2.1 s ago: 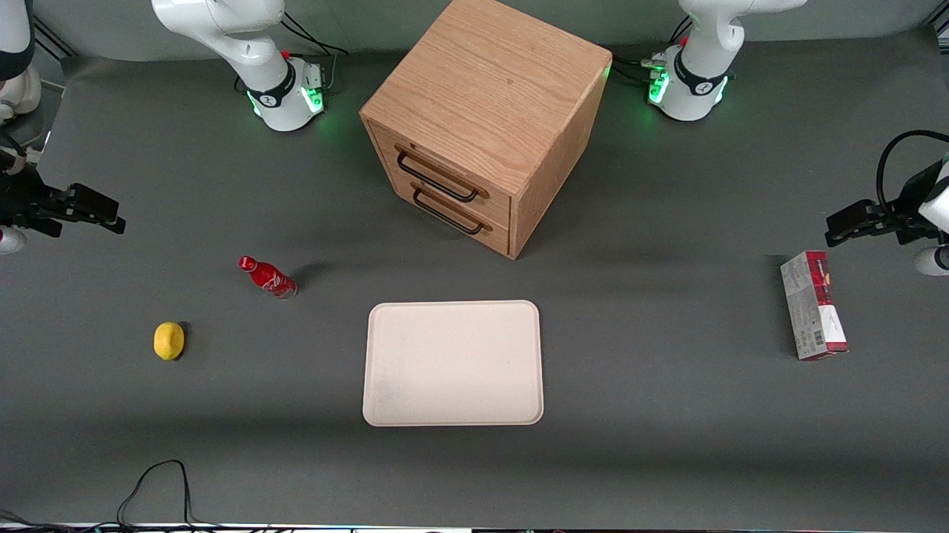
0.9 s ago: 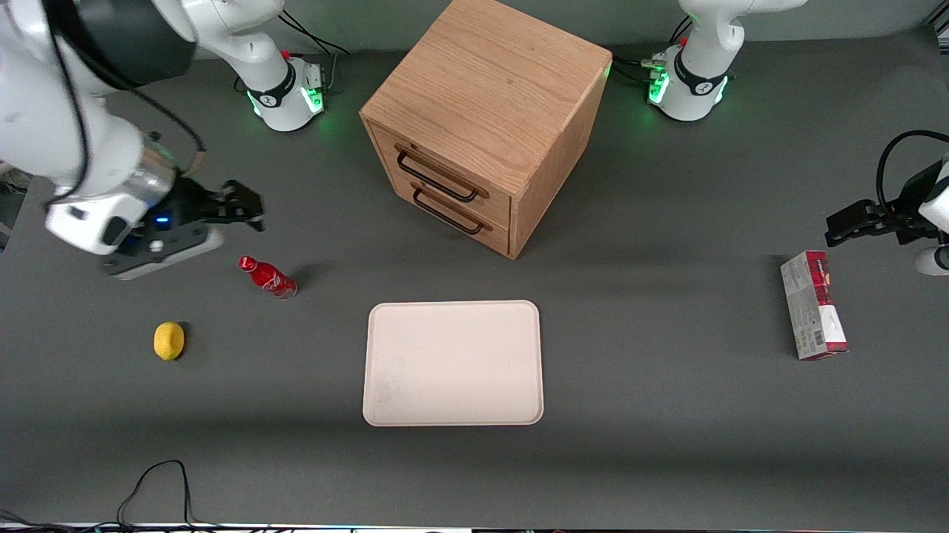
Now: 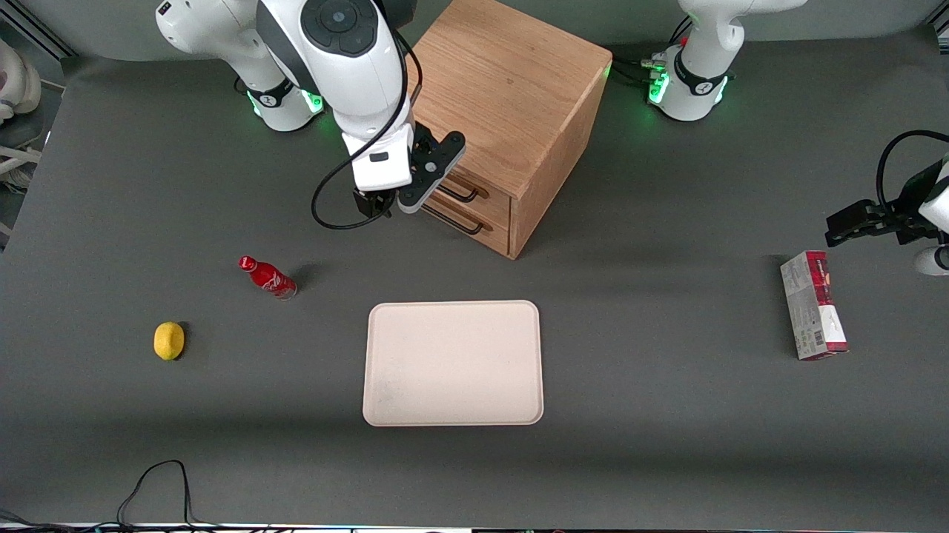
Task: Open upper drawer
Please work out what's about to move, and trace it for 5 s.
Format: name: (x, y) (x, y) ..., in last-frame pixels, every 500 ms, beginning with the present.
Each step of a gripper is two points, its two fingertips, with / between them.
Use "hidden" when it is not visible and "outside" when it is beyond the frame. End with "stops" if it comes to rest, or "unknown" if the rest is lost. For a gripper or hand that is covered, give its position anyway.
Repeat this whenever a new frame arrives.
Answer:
upper wooden drawer: (470, 127) (470, 127) (470, 127) (470, 127) (470, 127) (470, 127) (470, 127) (468, 131) (457, 148) (450, 159) (442, 170)
gripper: (387, 213)/(420, 173) (400, 204)/(430, 162) (402, 198)/(429, 155) (408, 209)/(434, 168) (407, 211)/(433, 171) (407, 215)/(433, 177) (411, 223)/(436, 186) (411, 225)/(436, 188) (393, 246)/(418, 208) (385, 257)/(412, 219) (376, 271)/(403, 232)

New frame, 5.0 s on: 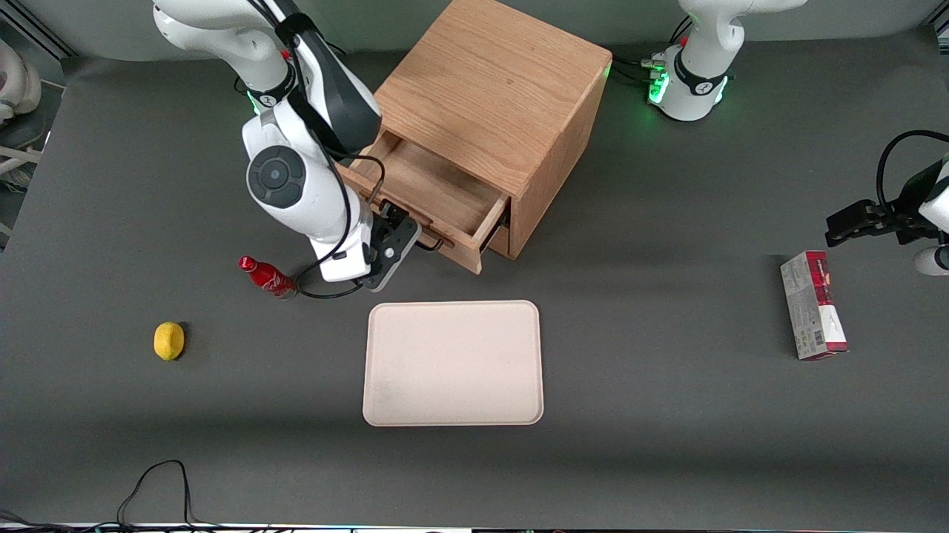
upper wooden drawer: (442, 170) (436, 179) (429, 188) (422, 199) (414, 211) (406, 223) stops
gripper: (375, 273)/(402, 234) (366, 283)/(394, 245) (359, 292)/(388, 254) (349, 305)/(379, 267) (337, 318)/(369, 282) (324, 331)/(357, 295) (320, 334)/(354, 297) (285, 331)/(325, 292) (178, 298)/(235, 274) (102, 279)/(161, 270) (64, 252)/(120, 246)

